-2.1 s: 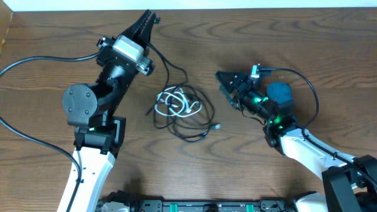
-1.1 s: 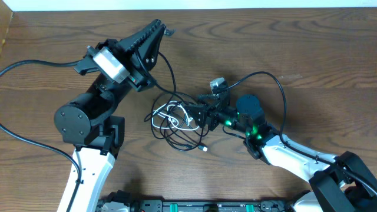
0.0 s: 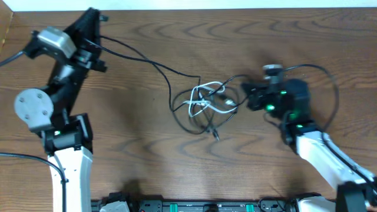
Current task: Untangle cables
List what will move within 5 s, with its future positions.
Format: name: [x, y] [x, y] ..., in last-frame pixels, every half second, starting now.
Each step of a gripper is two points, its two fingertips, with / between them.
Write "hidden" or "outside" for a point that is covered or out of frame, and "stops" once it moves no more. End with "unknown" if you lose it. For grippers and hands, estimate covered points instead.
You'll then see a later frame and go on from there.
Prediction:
white coiled cable: [210, 99] [225, 95] [241, 91] [207, 108] [205, 101] stops
long black cable: [164, 81] [151, 86] [138, 90] [114, 111] [118, 119] [133, 111] [148, 113] [152, 114] [140, 118] [123, 123] [119, 125]
shorter black cable: [217, 107] [256, 107] [296, 106] [306, 108] [303, 107] [297, 99] [287, 97] stops
robot's left gripper: [92, 10]/[94, 10] [28, 32]/[29, 32] outside/[1, 52] outside outside [33, 52]/[35, 52] [84, 55]/[85, 55] [101, 68]/[102, 68] [41, 89]/[44, 88] outside outside/[8, 107]
robot's right gripper: [241, 85]/[241, 85] [314, 80]/[314, 80] [351, 91]/[351, 91] outside [376, 106]/[376, 106] [361, 99]/[361, 99] [345, 94]/[345, 94] [343, 95]/[343, 95] stops

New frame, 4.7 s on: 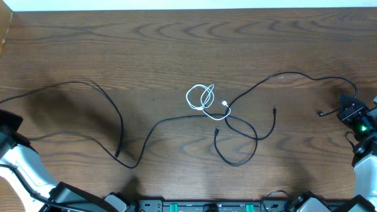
long black cable: [118, 125] [120, 126] [123, 127] [125, 128] [125, 128] [125, 128] [125, 128] [125, 128] [125, 128] [125, 126] [120, 122]
robot's left gripper: outside/[1, 115] outside/[11, 106] [28, 93]/[49, 80] [101, 77]/[125, 82] [139, 88]/[158, 104] [149, 101]/[165, 120] [154, 105]/[167, 125] [156, 110]/[166, 126] [158, 114]/[164, 122] [160, 118]/[161, 119] [148, 107]/[149, 108]

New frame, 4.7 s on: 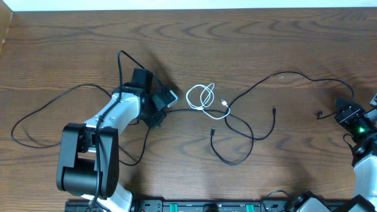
white coiled cable: [205, 101] [205, 97] [202, 92] [199, 88] [199, 83] stops
long black cable: [124, 125] [117, 120] [112, 115] [106, 110] [99, 106] [99, 102] [102, 101] [103, 102] [104, 100] [106, 98] [106, 97]
shorter black cable: [286, 97] [284, 97] [280, 97] [275, 96] [271, 94] [270, 94] stops
robot's left gripper: [159, 116]/[159, 117] [137, 103]/[138, 103] [114, 97]/[115, 97] [104, 85]/[105, 85] [90, 66]/[92, 66] [84, 63]/[85, 63] [77, 62]/[78, 61] [77, 61]/[77, 60] [73, 54]/[73, 53] [75, 62]/[75, 61] [109, 78]/[123, 65]

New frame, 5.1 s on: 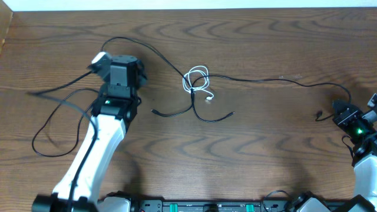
white coiled cable: [197, 82] [197, 82] [197, 82] [197, 82] [197, 82] [197, 82] [197, 82] [197, 82] [197, 82] [203, 76] [209, 71]
robot's left gripper: [117, 79]/[134, 67] [135, 78]/[161, 75] [141, 78]/[167, 80] [152, 96]/[173, 111] [162, 100]/[179, 117] [164, 106]/[177, 121] [173, 107]/[184, 123] [173, 108]/[184, 124] [174, 112]/[184, 125] [180, 115]/[181, 116] [203, 87]/[204, 87]

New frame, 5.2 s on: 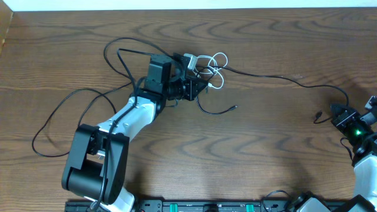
robot's left gripper: [207, 81]/[208, 82] [220, 89]/[221, 90] [203, 88]/[225, 95] [188, 73]/[215, 79] [156, 62]/[183, 56] [151, 64]/[177, 56] [150, 65]/[173, 55] [154, 62]/[176, 52] [159, 53]/[180, 43] [161, 47]/[182, 37] [170, 45]/[171, 45]

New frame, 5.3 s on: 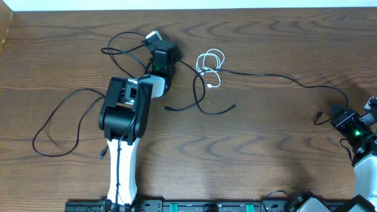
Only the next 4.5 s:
white coiled cable: [210, 67] [210, 64] [209, 59] stops
long black cable: [110, 95] [106, 87] [103, 72] [82, 78] [62, 99] [63, 106] [66, 108] [70, 107] stops
shorter black cable: [268, 90] [266, 88] [260, 85] [264, 89] stops
robot's left gripper: [167, 44]/[168, 44] [148, 7]/[149, 6] outside outside [36, 35]/[38, 34] outside outside [5, 90]/[24, 66] [57, 58]/[81, 49] [101, 72]/[127, 76]

